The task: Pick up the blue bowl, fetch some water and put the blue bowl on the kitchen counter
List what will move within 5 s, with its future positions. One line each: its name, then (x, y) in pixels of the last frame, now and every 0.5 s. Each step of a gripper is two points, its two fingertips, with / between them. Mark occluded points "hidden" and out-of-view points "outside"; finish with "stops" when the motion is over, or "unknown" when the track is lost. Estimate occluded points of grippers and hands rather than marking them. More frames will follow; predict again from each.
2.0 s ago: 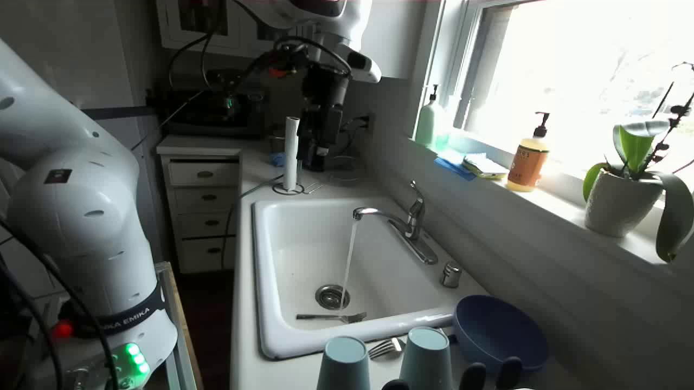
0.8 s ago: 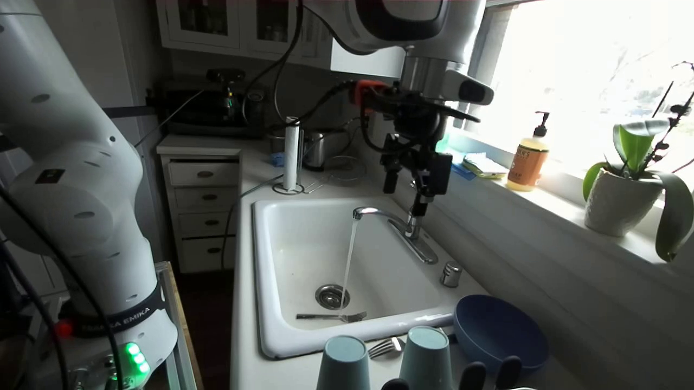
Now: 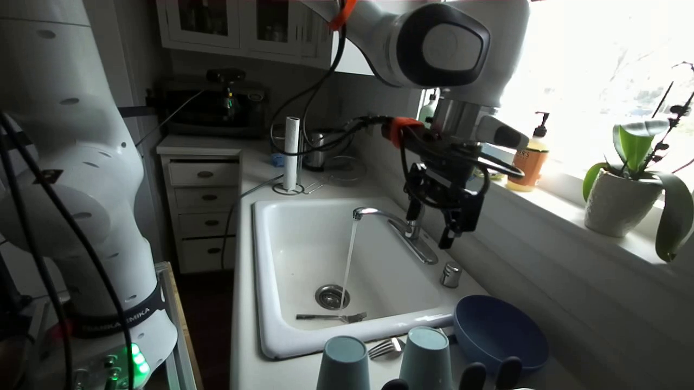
blue bowl: (501, 337) (501, 337) (501, 337) (501, 337) (501, 337) (501, 337) (501, 337) (496, 333) (487, 330) (479, 311) (465, 282)
gripper: (444, 248)/(413, 223) (486, 278)/(449, 248) (506, 297)/(465, 266) (547, 342)/(497, 305) (559, 369)/(508, 329) (548, 373)/(513, 343) (550, 386)/(514, 353) (530, 371)/(520, 361) (524, 365)/(522, 363) (523, 344)/(521, 342) (505, 310)/(503, 308)

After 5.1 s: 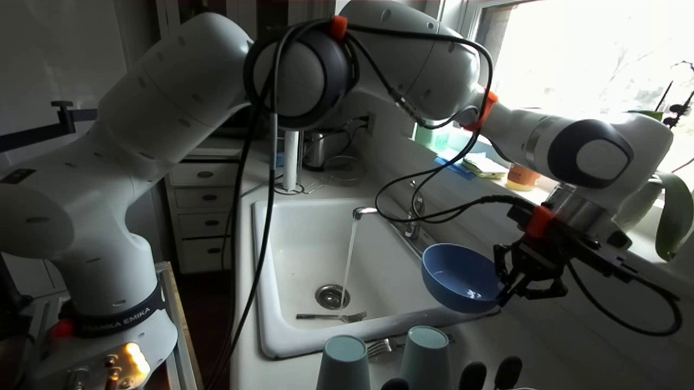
blue bowl: (463, 278) (430, 271) (401, 266) (395, 267) (375, 267) (358, 259) (354, 258) (356, 258) (366, 259) (394, 266) (418, 277)
gripper: (499, 306)/(498, 305) (451, 292)/(449, 291) (430, 291)/(429, 289) (425, 293)/(424, 292) (401, 290)/(400, 289) (385, 280)/(384, 279) (380, 277)/(379, 276) (381, 276)/(380, 275) (393, 277)/(392, 276) (424, 288)/(423, 286) (456, 306)/(455, 304)

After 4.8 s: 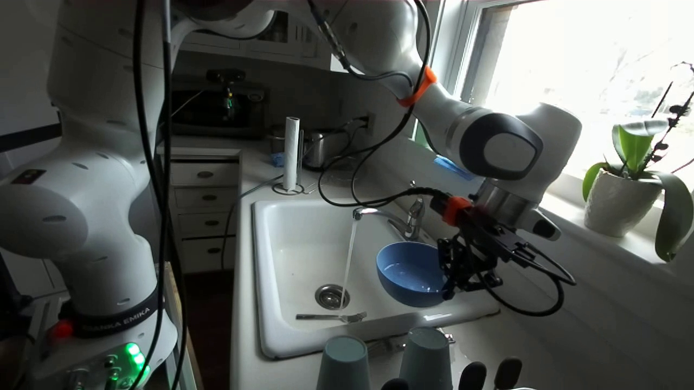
blue bowl: (413, 274) (426, 280) (455, 300) (484, 322) (501, 335) stops
gripper: (446, 299)/(444, 298) (459, 308)/(457, 306) (481, 328)/(480, 326) (521, 357)/(519, 355) (537, 372)/(535, 370) (554, 380)/(536, 360) (569, 368)/(527, 327) (546, 350)/(505, 308) (521, 320)/(484, 281) (474, 271)/(444, 236) (451, 251)/(423, 219)

